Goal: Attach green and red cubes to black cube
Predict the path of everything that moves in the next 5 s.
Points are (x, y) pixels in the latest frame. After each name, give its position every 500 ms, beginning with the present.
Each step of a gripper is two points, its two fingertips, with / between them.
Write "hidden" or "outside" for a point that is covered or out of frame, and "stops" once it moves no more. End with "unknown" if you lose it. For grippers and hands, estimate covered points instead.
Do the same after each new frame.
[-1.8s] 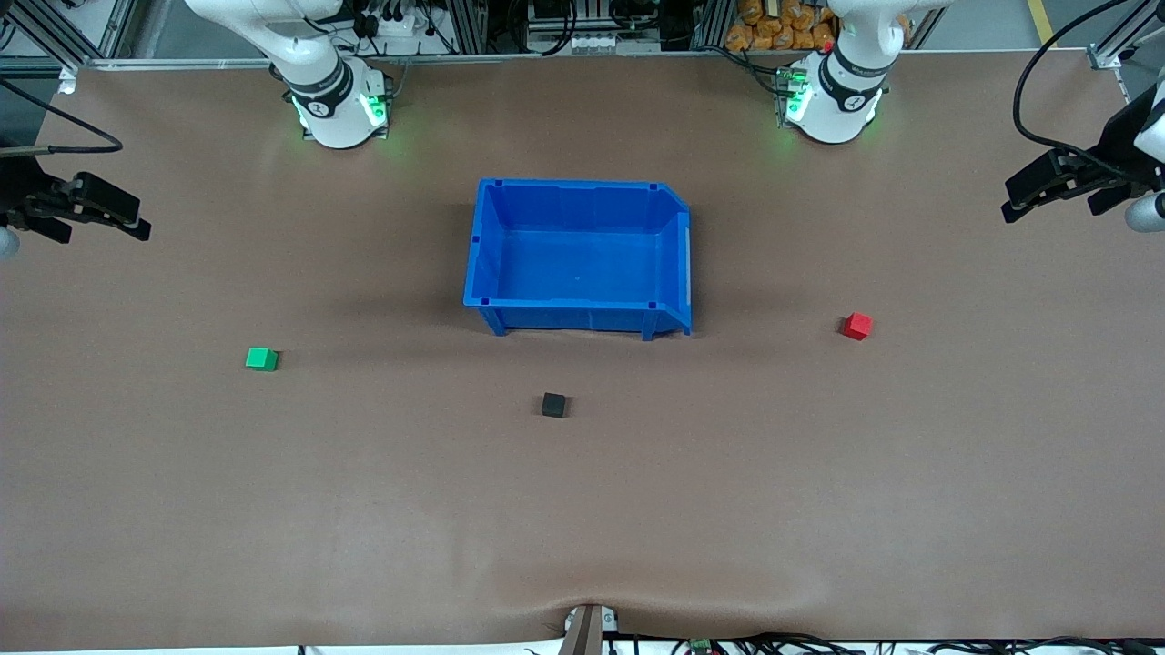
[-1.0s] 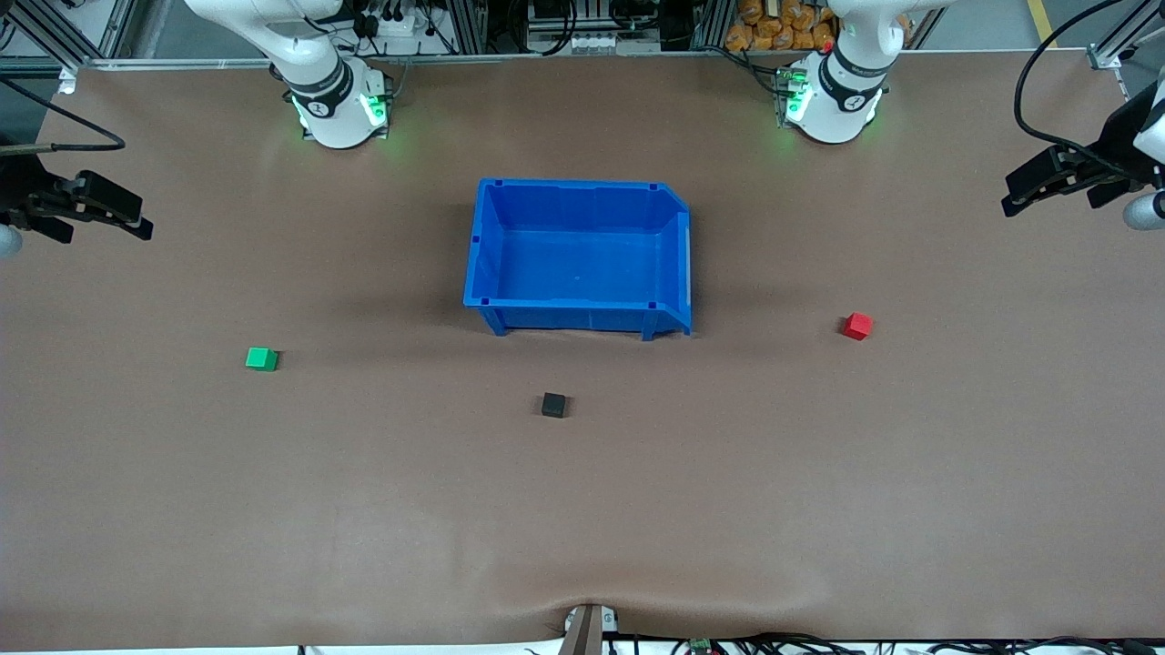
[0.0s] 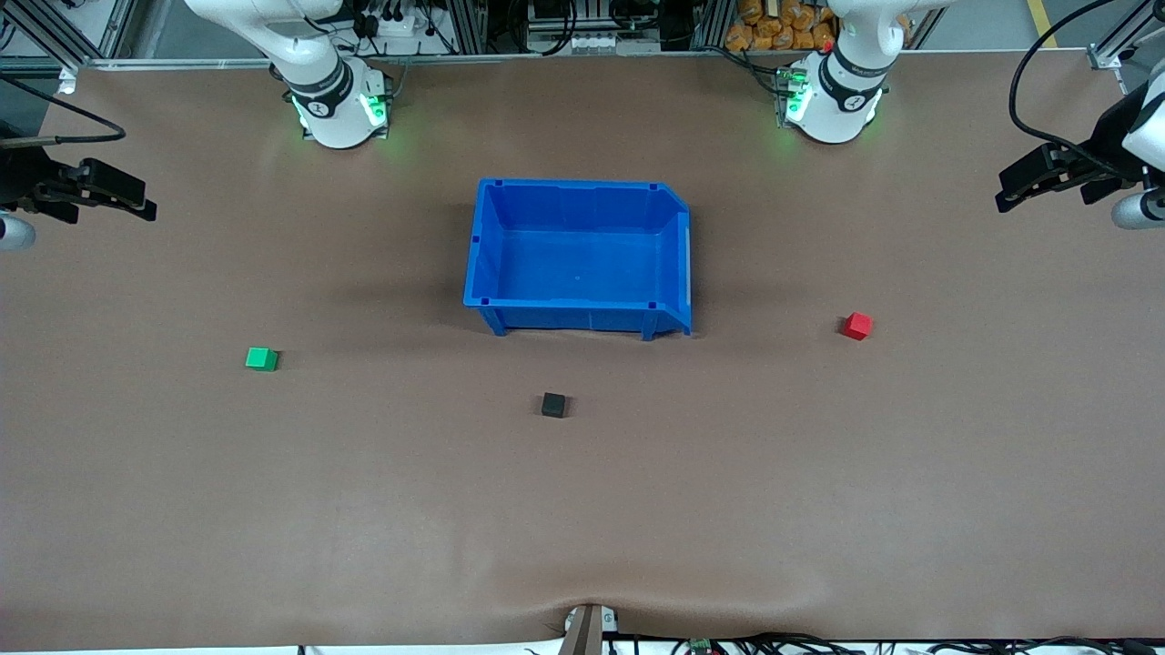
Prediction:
robot's left gripper: (1004, 206)/(1085, 197) (999, 208)/(1079, 202) (976, 215)/(1051, 211) (935, 242)/(1002, 241) (893, 262)/(951, 262) (868, 281)/(921, 287) (858, 298)/(906, 316) (853, 309)/(897, 327) (849, 312)/(885, 328) stops
robot's right gripper: (82, 217)/(153, 214) (90, 218)/(160, 215) (116, 256)/(182, 253) (144, 338)/(205, 338) (166, 352)/(219, 352) (188, 361)/(236, 360) (222, 360)/(269, 357) (242, 361)/(287, 357) (241, 357)/(285, 354) (254, 358)/(273, 357) (242, 372)/(262, 370)

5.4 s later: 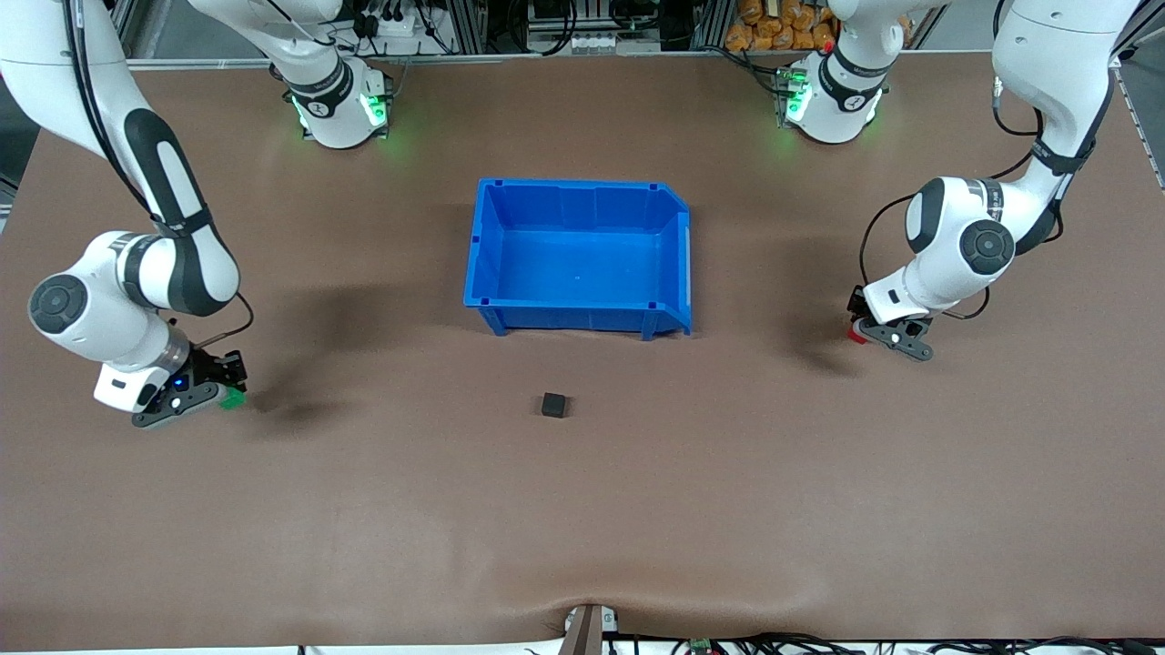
green cube: (231, 395) (246, 422) (260, 449) (298, 445) (326, 438) (338, 437) (343, 437) (345, 439) (343, 444) stops
red cube: (859, 331) (858, 343) (856, 355) (807, 374) (742, 392) (669, 403) (634, 411) (608, 410) (594, 404) (580, 399) (577, 400)
robot's left gripper: (855, 320)/(880, 332) (857, 323)/(875, 331) (856, 341)/(873, 354) (812, 360)/(828, 377) (728, 382)/(740, 402) (673, 395)/(682, 415) (641, 401)/(645, 422) (611, 398)/(613, 417) (599, 395)/(601, 414) (587, 389)/(589, 408) (584, 391)/(586, 410)
robot's right gripper: (219, 398)/(240, 389) (211, 439)/(231, 422) (244, 466)/(257, 444) (313, 457)/(316, 434) (318, 452)/(322, 429) (333, 450)/(337, 427) (336, 450)/(342, 427) (339, 451)/(346, 428) (338, 455)/(346, 432) stops

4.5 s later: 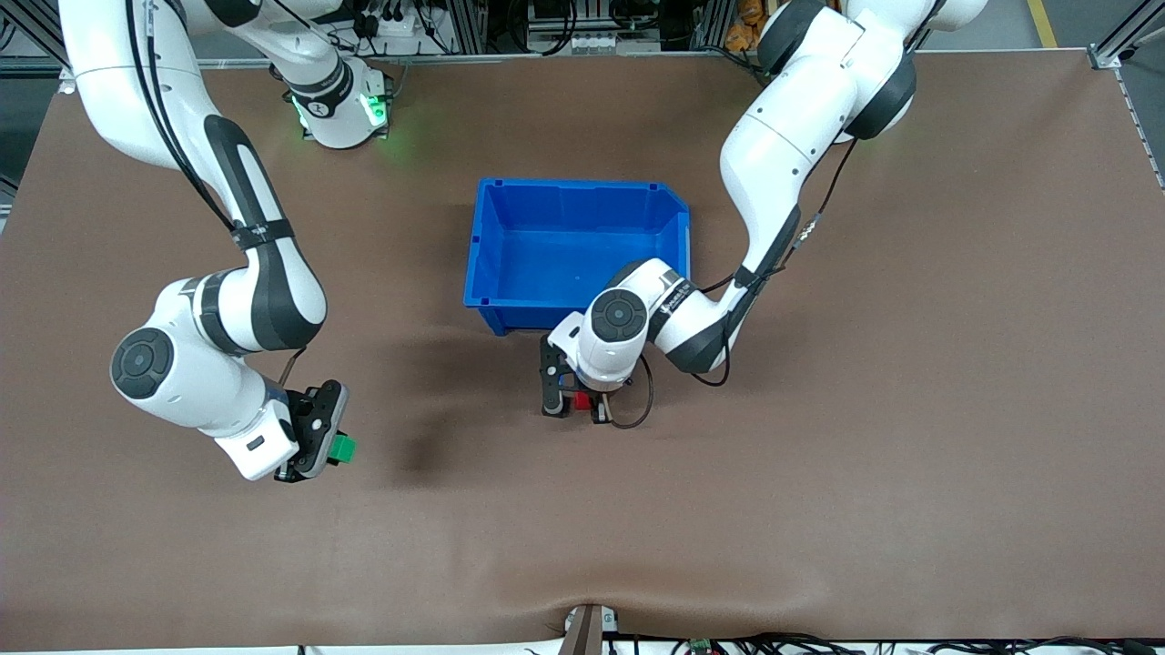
green cube: (340, 448) (340, 448) (341, 448) (342, 448) (366, 442) (395, 434) (424, 427) hidden hidden hidden hidden
robot's left gripper: (588, 389)/(590, 408) (584, 390)/(586, 410) (584, 391)/(586, 411) (581, 397)/(583, 416) (580, 397)/(583, 416) (577, 393)/(586, 425) (582, 377)/(596, 423) (655, 355)/(679, 407) (849, 356)/(910, 397) (986, 329)/(1059, 336) (1155, 296)/outside
robot's right gripper: (333, 462)/(341, 438) (333, 462)/(341, 439) (333, 462)/(341, 439) (334, 462)/(342, 438) (336, 461)/(343, 438) (351, 457)/(358, 434) (404, 442)/(410, 419) (459, 442)/(462, 420) (510, 440)/(508, 419) (513, 426)/(510, 406) (525, 426)/(522, 406)

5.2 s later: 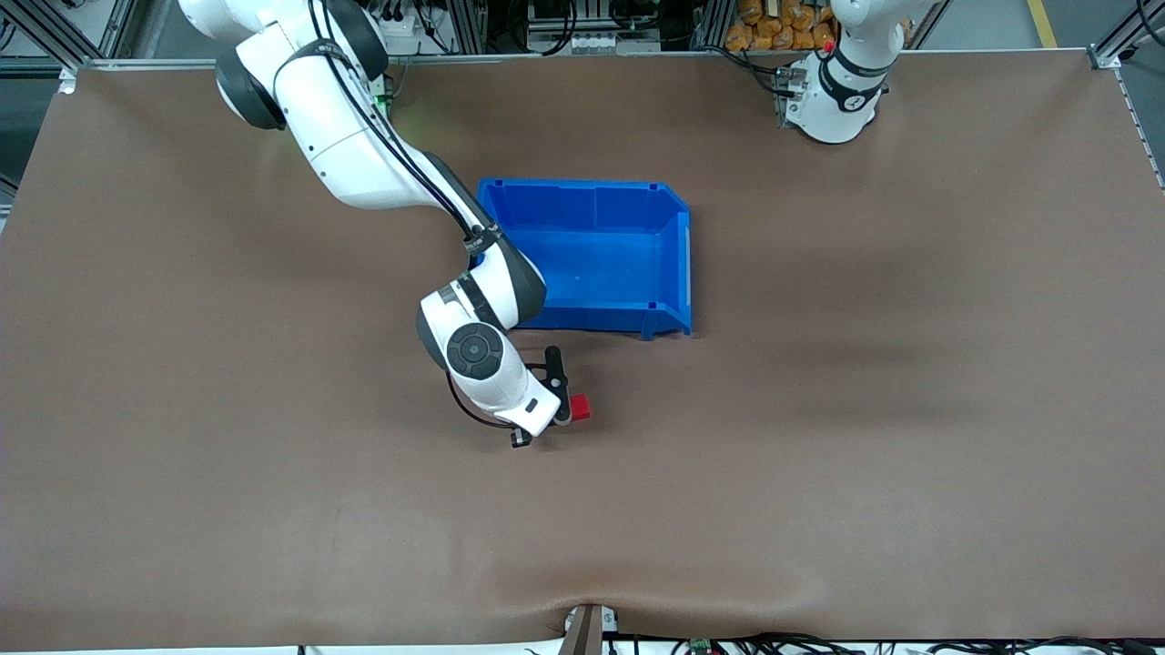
robot's left gripper: outside outside outside (1151, 224)/outside (1060, 245)/(1144, 234) (1054, 238)/(1139, 227) (1039, 237)/(1125, 229) (1013, 227)/(1098, 221) (1018, 198)/(1104, 190) (994, 195)/(1077, 193) (994, 194)/(1077, 195)
robot's right gripper: (527, 428)/(524, 408) (536, 427)/(533, 405) (531, 446)/(525, 398) (452, 479)/(458, 426) (225, 490)/(264, 430) (110, 394)/(176, 352) (101, 309)/(172, 292) (61, 249)/(132, 252) (52, 226)/(125, 230) stops

